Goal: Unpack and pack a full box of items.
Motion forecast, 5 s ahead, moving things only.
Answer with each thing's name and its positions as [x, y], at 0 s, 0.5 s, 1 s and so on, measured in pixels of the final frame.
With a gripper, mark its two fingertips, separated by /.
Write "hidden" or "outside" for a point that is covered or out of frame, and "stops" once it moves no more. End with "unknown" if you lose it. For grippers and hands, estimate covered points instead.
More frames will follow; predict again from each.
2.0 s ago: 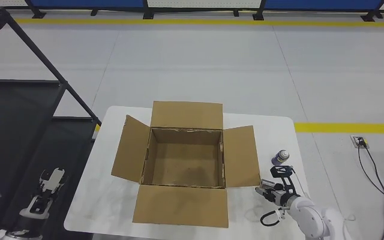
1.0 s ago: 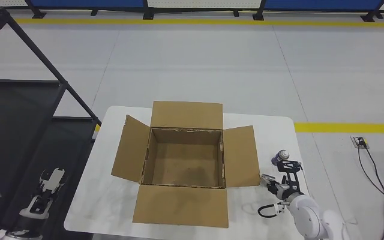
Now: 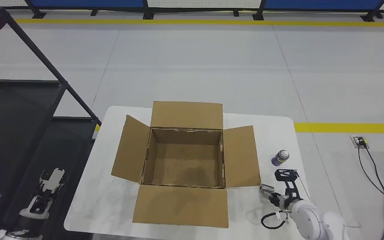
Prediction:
robot's right gripper: [262, 194]/[289, 195] [262, 193]/[288, 194] [262, 193]/[289, 194] [262, 193]/[289, 193] [260, 195]/[287, 195] [258, 187]/[283, 188] [258, 187]/[285, 186] [254, 189]/[288, 185] [255, 200]/[286, 188] [256, 196]/[288, 187] [256, 195]/[276, 188]

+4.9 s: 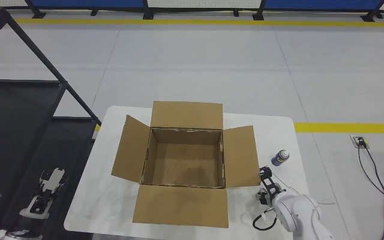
silver metal cylinder: [264, 194] [265, 194] [270, 187] [278, 182] [284, 178] [284, 177] [284, 177] [283, 178] [282, 179] stops
robot's right gripper: [255, 197]/[279, 188] [260, 192]/[269, 189] [265, 183]/[273, 182] [275, 174]/[283, 173] [277, 174]/[284, 173] [283, 171]/[289, 172] [283, 171]/[289, 172] [278, 171]/[285, 172] [275, 174]/[292, 175] [281, 179]/[304, 177] [281, 206]/[289, 186]

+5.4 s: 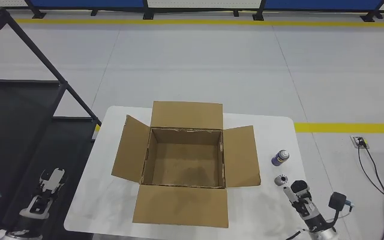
silver metal cylinder: [281, 180] [281, 180] [281, 180] [281, 180] [280, 180] [288, 170] [261, 160] [219, 157] [187, 156] stops
robot's right gripper: [285, 189]/[298, 182] [280, 173]/[302, 172] [274, 176]/[296, 175] [271, 181]/[299, 182] [270, 180]/[291, 180] [283, 168]/[288, 168] [264, 157]/[269, 155] [191, 154]/[197, 151] [181, 156]/[187, 153] stops

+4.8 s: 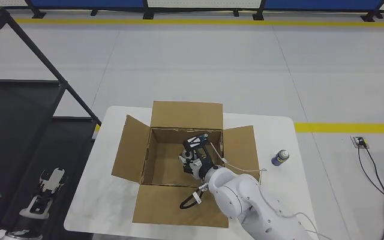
robot's right gripper: [181, 156]/[187, 153] [181, 156]/[187, 153] [178, 151]/[183, 149] [177, 157]/[183, 155] [166, 162]/[190, 151] [157, 162]/[188, 149] [201, 145]/[242, 144] [281, 152]/[314, 172] [267, 155]/[298, 170] [268, 150]/[298, 166] [277, 148]/[292, 157]

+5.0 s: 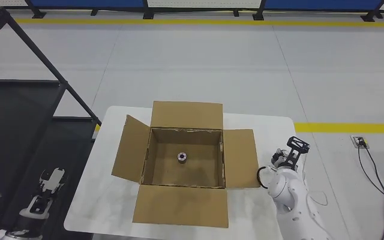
blue spray can: [281, 157] [287, 141] [254, 141] [211, 146] [195, 151] [197, 155] stops
robot's left gripper: [57, 170]/[60, 170] [57, 170]/[60, 170] [57, 170]/[60, 170] [57, 170]/[60, 170] [57, 170]/[60, 170] [57, 170]/[60, 170] [57, 170]/[60, 170] [93, 156]/[114, 159] [115, 156]/[141, 161] [138, 156]/[167, 166] [150, 156]/[180, 163]
robot's right gripper: [277, 148]/[292, 157] [294, 136]/[301, 142] [226, 127]/[237, 127] [187, 144]/[196, 141] [191, 148]/[200, 147] [186, 151]/[205, 148] [177, 151]/[213, 146] [197, 157]/[230, 153] [214, 149]/[243, 152] [255, 143]/[274, 154] [246, 146]/[261, 151]

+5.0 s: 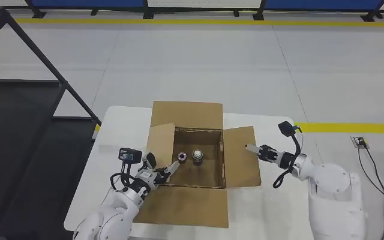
robot's left gripper: [150, 156]/[180, 163] [154, 156]/[183, 162] [153, 156]/[182, 161] [154, 157]/[182, 162] [152, 160]/[178, 160] [153, 160]/[178, 160] [149, 155]/[175, 158] [107, 156]/[131, 162] [105, 162]/[127, 167] [114, 186]/[134, 198] [133, 195]/[148, 214]
robot's right gripper: [246, 146]/[261, 151] [231, 148]/[239, 145] [217, 136]/[219, 143] [212, 136]/[215, 145] [195, 135]/[203, 147] [189, 145]/[200, 150] [193, 138]/[202, 143] [201, 133]/[206, 138] [215, 98]/[219, 112] [220, 92]/[230, 109] [218, 96]/[224, 115]

